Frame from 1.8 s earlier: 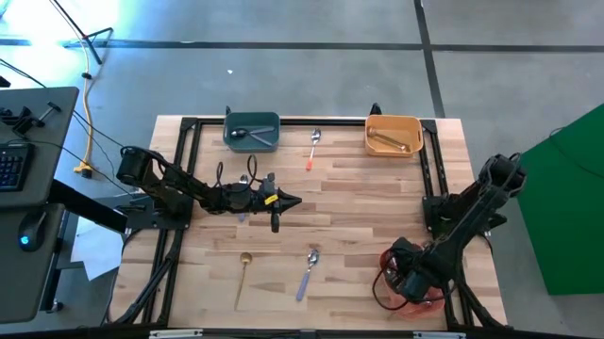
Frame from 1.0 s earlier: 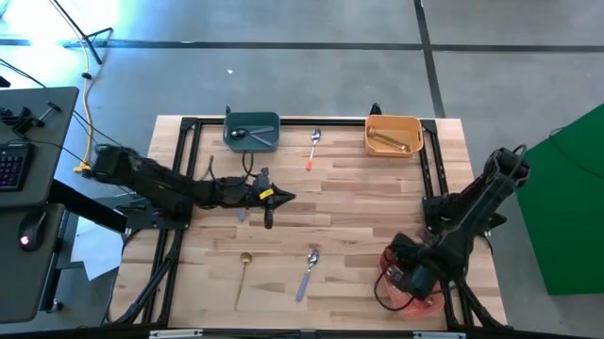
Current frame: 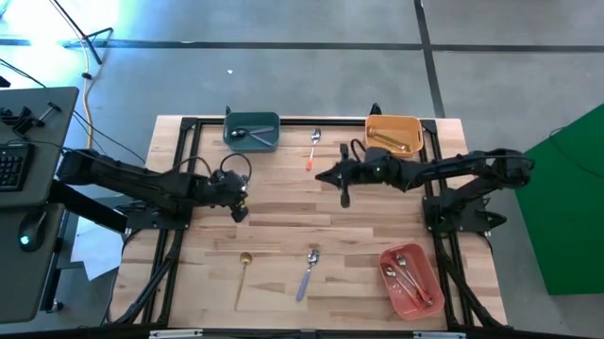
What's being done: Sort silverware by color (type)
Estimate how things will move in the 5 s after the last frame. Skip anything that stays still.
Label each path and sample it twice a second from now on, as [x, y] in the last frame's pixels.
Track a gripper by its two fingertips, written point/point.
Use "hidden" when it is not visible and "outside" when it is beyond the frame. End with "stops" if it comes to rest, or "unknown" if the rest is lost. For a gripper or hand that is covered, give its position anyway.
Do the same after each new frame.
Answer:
purple-handled spoon: hidden [243, 198] hidden hidden hidden hidden [235, 175] [234, 177] [235, 179] [240, 175] [244, 153]
robot's left gripper: [247, 194]/[247, 195] [236, 196]/[243, 201] [241, 188]/[248, 192] [244, 187]/[251, 192] [245, 188]/[247, 190] [247, 169]/[247, 169] [241, 167]/[243, 170] [232, 171]/[238, 176] [228, 177]/[233, 181] [241, 178]/[242, 178] [246, 135]/[247, 136]

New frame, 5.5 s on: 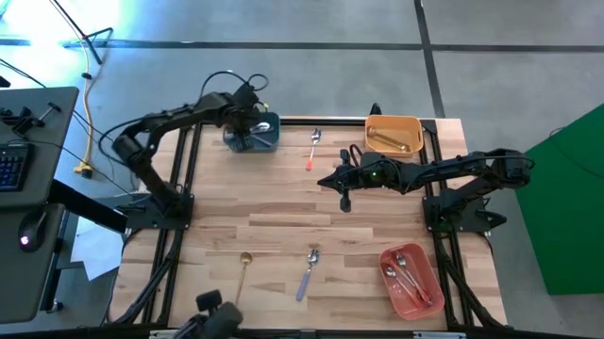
purple-handled spoon: [248, 131] [250, 136] [251, 142] stops
gold spoon: [243, 279] [243, 279] [243, 279] [243, 279] [243, 279] hidden hidden hidden [232, 271] hidden hidden
robot's left gripper: [245, 131]/[245, 132] [248, 132]/[249, 133] [249, 127]/[253, 134] [245, 183]/[247, 187] [226, 242]/[226, 243] [236, 267]/[241, 272] [241, 261]/[246, 268] [244, 260]/[244, 261] [243, 264]/[243, 265] [238, 259]/[242, 266] [242, 253]/[242, 253]

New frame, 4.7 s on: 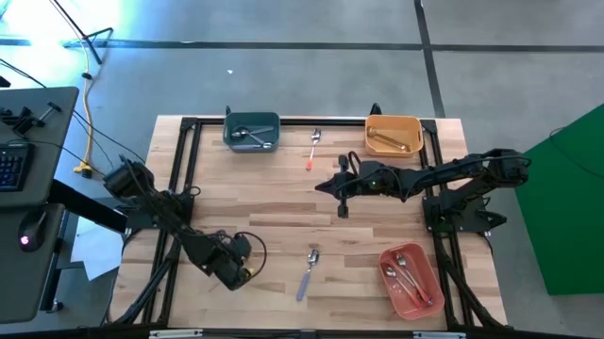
gold spoon: hidden hidden [278, 186] [282, 171] [283, 169] [324, 147] [369, 128] [387, 140] stops
robot's left gripper: [236, 260]/[237, 262] [257, 230]/[257, 230] [281, 180]/[281, 180] [283, 161]/[283, 161] [283, 159]/[283, 159] [282, 162]/[286, 167] [280, 168]/[283, 173] [279, 169]/[282, 173] [279, 169]/[282, 173] [279, 169]/[282, 173] [281, 180]/[283, 184]
robot's right gripper: [315, 188]/[315, 188] [316, 184]/[316, 184] [305, 190]/[306, 183] [282, 179]/[283, 169] [277, 167]/[277, 166] [294, 151]/[294, 150] [367, 125]/[367, 125] [387, 131]/[387, 131] [393, 135]/[394, 135] [393, 138]/[393, 137] [389, 135]/[391, 131]

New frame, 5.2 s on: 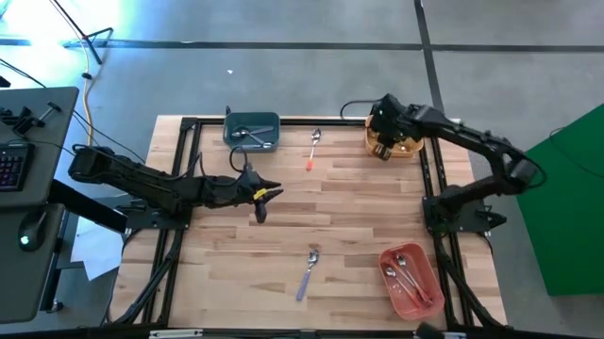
red-tipped spoon: [313, 149] [313, 149] [313, 149] [313, 149] [313, 150] [320, 158] [311, 176] [311, 180] [308, 182] [310, 188] [317, 201]
robot's left gripper: [282, 185]/[283, 190] [279, 207]/[280, 212] [295, 180]/[297, 183] [310, 161]/[315, 166] [304, 159]/[312, 166] [304, 169]/[304, 169] [295, 180]/[295, 180] [296, 193]/[296, 193] [295, 202]/[295, 202] [285, 199]/[285, 199] [277, 196]/[277, 196]
robot's right gripper: [381, 139]/[384, 134] [342, 192]/[344, 187] [326, 188]/[328, 183] [329, 170]/[329, 170] [330, 168]/[330, 168] [331, 167]/[331, 167] [336, 182]/[336, 182] [334, 184]/[338, 181] [323, 173]/[331, 168] [319, 171]/[322, 169] [317, 175]/[317, 175]

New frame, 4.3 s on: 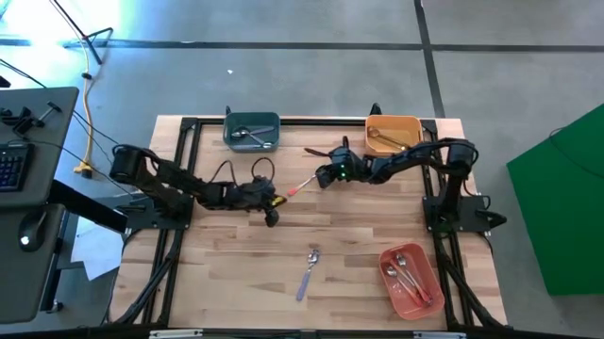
red-tipped spoon: [307, 183] [314, 196] [321, 209] [372, 255] [409, 269] [408, 280] [405, 285] stops
robot's left gripper: [287, 200]/[287, 200] [281, 198]/[281, 198] [274, 192]/[274, 192] stops
robot's right gripper: [318, 172]/[324, 168] [317, 171]/[318, 171] [329, 190]/[329, 190] [380, 234]/[380, 234] [409, 249]/[409, 249] [406, 258]/[406, 257] [399, 256]/[401, 249] [352, 236]/[353, 228] [318, 238]/[319, 229] [308, 244]/[309, 228] [304, 242]/[304, 226]

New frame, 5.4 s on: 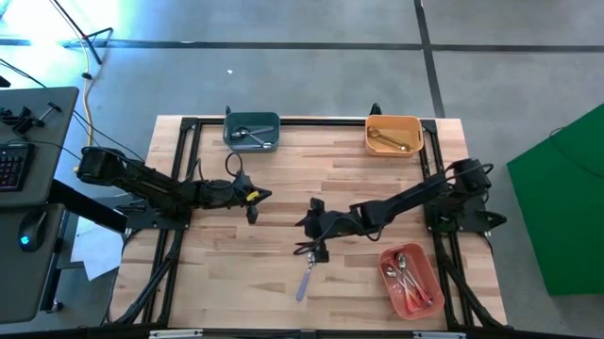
purple-handled spoon: [307, 275] [307, 275] [307, 275] [307, 275] [307, 274] [307, 271] [303, 266] [305, 255] [306, 249] [304, 245] [298, 242]
robot's left gripper: [272, 193]/[272, 194] [272, 197]/[272, 197] [272, 197]/[272, 198] [272, 197]/[272, 198] [272, 198]/[272, 198] [272, 197]/[272, 198] [272, 200]/[272, 200] [273, 202]/[273, 202] [272, 202]/[272, 202] [272, 203]/[272, 203] [272, 224]/[272, 229]
robot's right gripper: [297, 243]/[296, 227] [296, 252]/[293, 236] [298, 253]/[294, 237] [302, 260]/[298, 245] [310, 279]/[303, 264] [308, 271]/[304, 261] [306, 261]/[306, 261] [307, 254]/[307, 254] [308, 253]/[307, 248] [307, 252]/[307, 245] [303, 238]/[303, 238]

